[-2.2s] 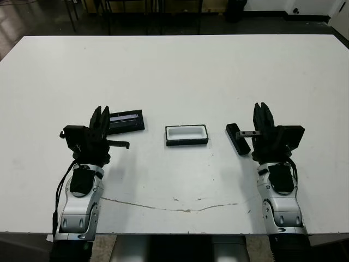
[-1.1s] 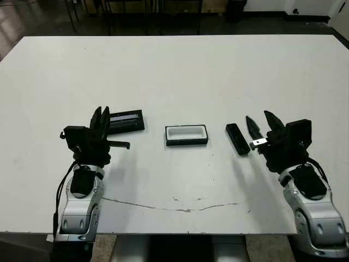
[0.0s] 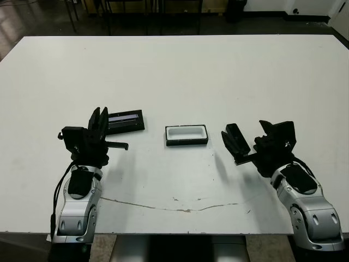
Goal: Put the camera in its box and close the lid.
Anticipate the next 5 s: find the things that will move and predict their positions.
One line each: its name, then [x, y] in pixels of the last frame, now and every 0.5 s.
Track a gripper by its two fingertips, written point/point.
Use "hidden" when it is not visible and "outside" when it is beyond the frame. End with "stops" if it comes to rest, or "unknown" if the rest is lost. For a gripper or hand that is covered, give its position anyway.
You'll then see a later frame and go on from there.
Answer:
small black camera: [238, 139] [238, 139] [239, 138] [245, 136] [249, 119] [239, 97] [211, 101] [197, 114] [192, 125] [189, 130] [184, 132]
right gripper: [221, 131]/[259, 121] [221, 138]/[256, 131] [229, 140]/[257, 136] [240, 137]/[254, 133] [246, 120]/[260, 115] [237, 99]/[249, 91] [209, 103]/[216, 91] [196, 116]/[199, 104] [193, 126]/[193, 114] [190, 130]/[190, 119] [185, 132]/[185, 122]

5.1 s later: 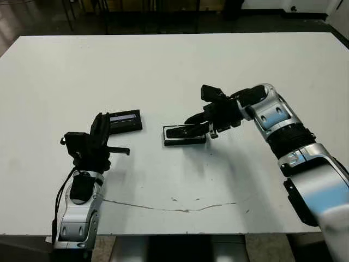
black box lid: [122, 122] [122, 122] [122, 122] [122, 122] [122, 122] [122, 122] [122, 122] [122, 122] [121, 122] [115, 118] [118, 109]
left gripper: [101, 112]/[108, 112] [100, 115]/[107, 114] [100, 115]/[107, 114] [90, 103]/[98, 103] [88, 96]/[95, 101] [99, 94]/[103, 112] [110, 92]/[111, 122] [115, 98]/[118, 130] [114, 107]/[121, 135] [104, 111]/[108, 129] [106, 105]/[111, 122]
right gripper: [184, 133]/[184, 122] [182, 133]/[184, 121] [201, 102]/[207, 65] [213, 108]/[228, 86] [223, 114]/[240, 102] [230, 118]/[242, 110] [236, 123]/[243, 118] [239, 127]/[244, 124] [239, 131]/[244, 128] [239, 130]/[243, 128] [237, 127]/[242, 125]

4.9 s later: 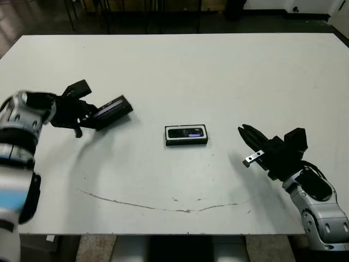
black box lid: [111, 113] [145, 101] [165, 122] [170, 125] [172, 129] [174, 129] [176, 128] [178, 127] [179, 127] [181, 127] [182, 128]
left gripper: [99, 109]/[104, 125] [133, 99]/[137, 118] [154, 117]/[156, 134] [159, 119]/[160, 137] [161, 122]/[161, 142] [164, 123]/[164, 142] [165, 122]/[166, 141] [167, 121]/[168, 140] [167, 121]/[169, 139] [169, 121]/[170, 139] [170, 121]/[171, 140]
right gripper: [238, 127]/[242, 124] [236, 128]/[240, 125] [236, 127]/[240, 124] [235, 128]/[240, 125] [233, 130]/[237, 127] stops

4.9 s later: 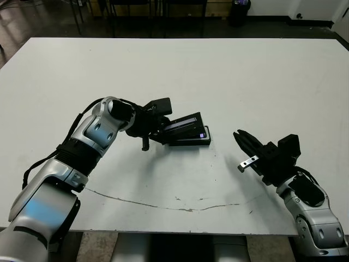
black box lid: [182, 128] [181, 128] [186, 128] [190, 129] [189, 131] stops
left gripper: [171, 121]/[171, 140] [169, 121]/[170, 140] [173, 121]/[174, 139] [179, 121]/[179, 139] [181, 118]/[176, 144] [180, 116]/[173, 146] [176, 114]/[172, 148] [172, 112]/[176, 148] [147, 92]/[167, 119] [155, 109]/[166, 130] [161, 110]/[170, 130]

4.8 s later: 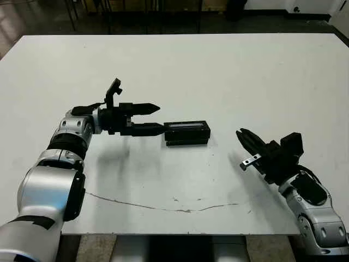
black box lid: [187, 131] [187, 131] [187, 131] [187, 131] [187, 131] [187, 130] [188, 130] [188, 128] [187, 110] [186, 116] [183, 119]
left gripper: [160, 108]/[169, 128] [162, 114]/[172, 134] [166, 116]/[178, 136] [169, 118]/[179, 139] [172, 121]/[181, 142] [172, 122]/[180, 137] [171, 122]/[179, 132] [171, 122]/[178, 130] [169, 107]/[177, 114] [170, 108]/[176, 120] [168, 111]/[174, 124]

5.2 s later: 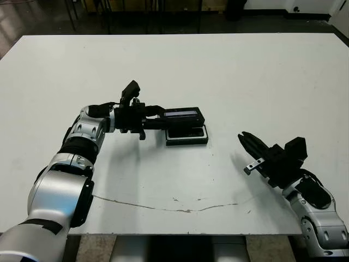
black box lid: [182, 118] [184, 122] [186, 127] [186, 129] [187, 131] [191, 132] [191, 133] [190, 134] stops
left gripper: [167, 110]/[173, 123] [167, 116]/[174, 128] [169, 121]/[175, 134] [169, 124]/[175, 138] [169, 125]/[175, 141] [172, 124]/[177, 142] [173, 124]/[177, 148] [174, 124]/[175, 155] [173, 123]/[172, 162] [138, 106]/[151, 136] [103, 87]/[134, 105]

